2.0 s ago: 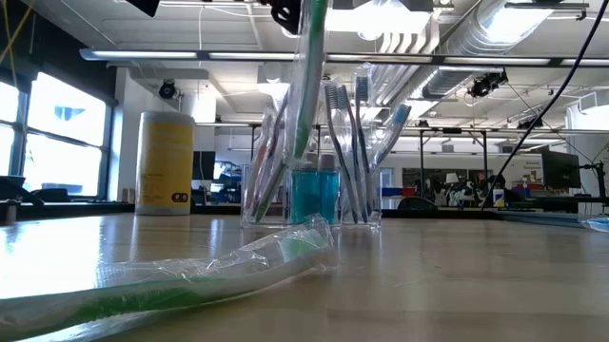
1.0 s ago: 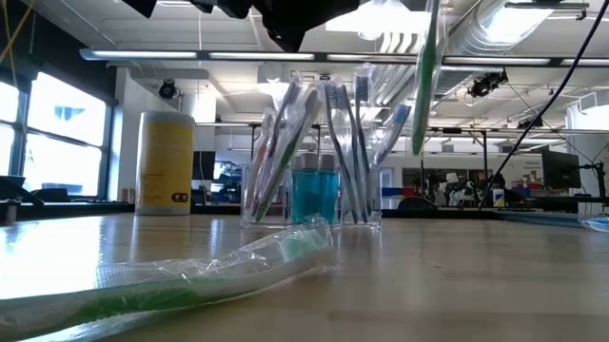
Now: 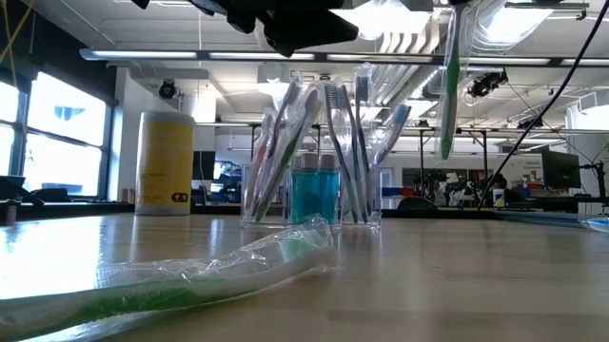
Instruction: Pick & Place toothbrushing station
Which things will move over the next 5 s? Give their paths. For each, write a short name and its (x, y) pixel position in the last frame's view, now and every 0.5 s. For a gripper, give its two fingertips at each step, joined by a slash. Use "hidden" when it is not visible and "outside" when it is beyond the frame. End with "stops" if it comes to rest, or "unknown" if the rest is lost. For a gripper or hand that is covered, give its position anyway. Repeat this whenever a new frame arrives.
green wrapped toothbrush: (453, 78) (452, 78) (452, 79) (451, 79) (448, 89) (428, 86) (423, 91) (379, 93) (367, 143) (367, 147) (367, 152)
robot's left gripper: (356, 31)/outside (351, 42)/(337, 14) (349, 44)/(337, 18) (342, 58)/(328, 35) (338, 64)/(324, 42) (331, 69)/(316, 46) (282, 87)/(262, 64) (254, 97)/(233, 73) (256, 95)/(236, 70) stops
robot's right gripper: outside outside/(451, 0) (448, 4)/(448, 4) (448, 3)/(448, 3) (445, 13)/(445, 13) (425, 6)/(424, 6) (414, 35)/(413, 35) (382, 26)/(382, 26) (362, 86)/(362, 86) (361, 107)/(361, 109) (361, 97)/(362, 104)

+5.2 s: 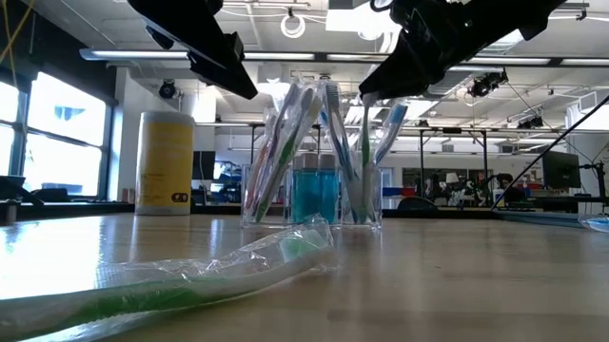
green wrapped toothbrush: (169, 287) (169, 287) (169, 287) (169, 287) (169, 287) (171, 288) (173, 289) (175, 290) (175, 290) (170, 292) (166, 273)
robot's left gripper: (255, 95)/(237, 67) (257, 93)/(239, 65) (257, 94)/(239, 65) (256, 94)/(239, 65) (243, 104)/(230, 64) (235, 76)/outside (288, 139)/(321, 69) (326, 178)/(360, 172) (296, 172)/(318, 169) (268, 229)/(290, 233) (245, 297)/(265, 307)
robot's right gripper: (359, 91)/(361, 99) (359, 89)/(361, 97) (352, 63)/(356, 65) outside outside outside outside outside outside outside outside

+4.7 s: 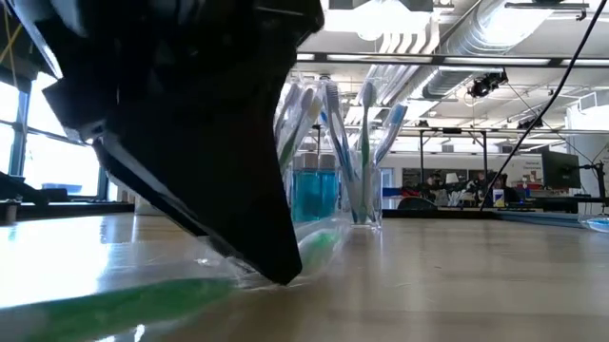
green wrapped toothbrush: (167, 294) (165, 260) (164, 226) (226, 43) (243, 44) (256, 74) (265, 104) (266, 134) (256, 152) stops
robot's left gripper: (259, 267)/(283, 273) (236, 310)/(240, 315) (272, 243)/(272, 243) (293, 28)/(293, 28) (283, 7)/(283, 7) (271, 31)/(271, 31) (275, 52)/(275, 52) (288, 90)/(288, 90) (254, 115)/(254, 115) (252, 123)/(252, 123) (251, 125)/(250, 122)

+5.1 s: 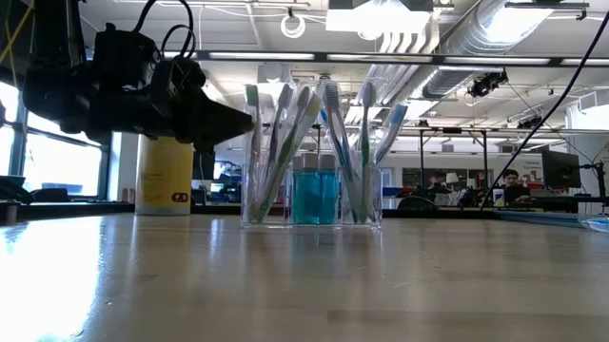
blue wrapped toothbrush: hidden hidden hidden hidden hidden (596, 242) (547, 164) (487, 65) (428, 55) (374, 65) (360, 107)
robot's left gripper: (252, 127)/(249, 121) (253, 114)/(249, 104) (251, 82)/(245, 70) (248, 84)/(240, 69) (246, 104)/(239, 89) (244, 115)/(237, 99) stops
robot's right gripper: outside outside outside outside outside outside (501, 164)/(501, 164) outside (414, 4)/(414, 5) (369, 22)/(368, 22) (349, 73)/(349, 73)

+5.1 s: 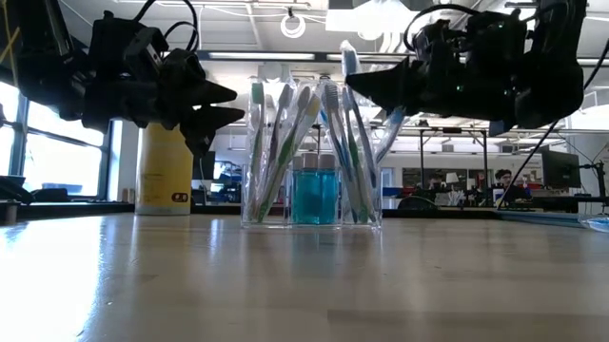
green wrapped toothbrush: (354, 154) (354, 154) (355, 154) (364, 155) stops
green wrapped toothbrush: (255, 152) (255, 152) (261, 143) (266, 146) stops
blue wrapped toothbrush: (358, 118) (357, 134) (355, 149) (362, 148) stops
clear plastic toothbrush holder: (311, 197) (311, 197) (314, 193) (323, 197) stops
robot's left gripper: (242, 113)/(234, 96) (242, 113)/(234, 96) (242, 112)/(234, 96) (242, 111)/(235, 95) (242, 111)/(235, 94) (242, 111)/(235, 95) (242, 113)/(234, 96) (242, 113)/(234, 96) (242, 113)/(234, 96) (240, 120)/(233, 103) (237, 133)/(230, 117)
robot's right gripper: (347, 78)/(347, 78) (345, 98)/(345, 99) (346, 118)/(346, 118) (350, 109)/(350, 111) (348, 94)/(347, 103) (333, 79)/(337, 83) (364, 13)/(371, 16) (484, 42)/(473, 67) (579, 160)/(603, 163) (597, 197)/outside (602, 214)/outside

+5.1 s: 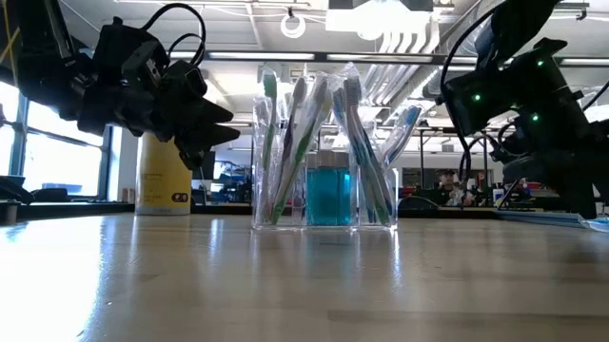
blue wrapped toothbrush: (599, 224) (599, 224) (599, 224) (599, 224) (599, 224) (599, 224) (599, 224) (599, 225) (598, 218) (572, 163) (449, 99)
robot's left gripper: (237, 133)/(230, 117) (236, 136)/(229, 120) (236, 136)/(229, 120) (235, 138)/(228, 123) (232, 141)/(225, 125) (232, 142)/(224, 126) (230, 147)/(222, 131) (225, 143)/(215, 126) (225, 143)/(215, 126) (229, 132)/(220, 115) (243, 114)/(234, 96)
robot's right gripper: (599, 216)/outside (598, 215)/outside (594, 210)/outside outside outside outside outside outside outside (583, 164)/(583, 164) (434, 61)/(434, 61)

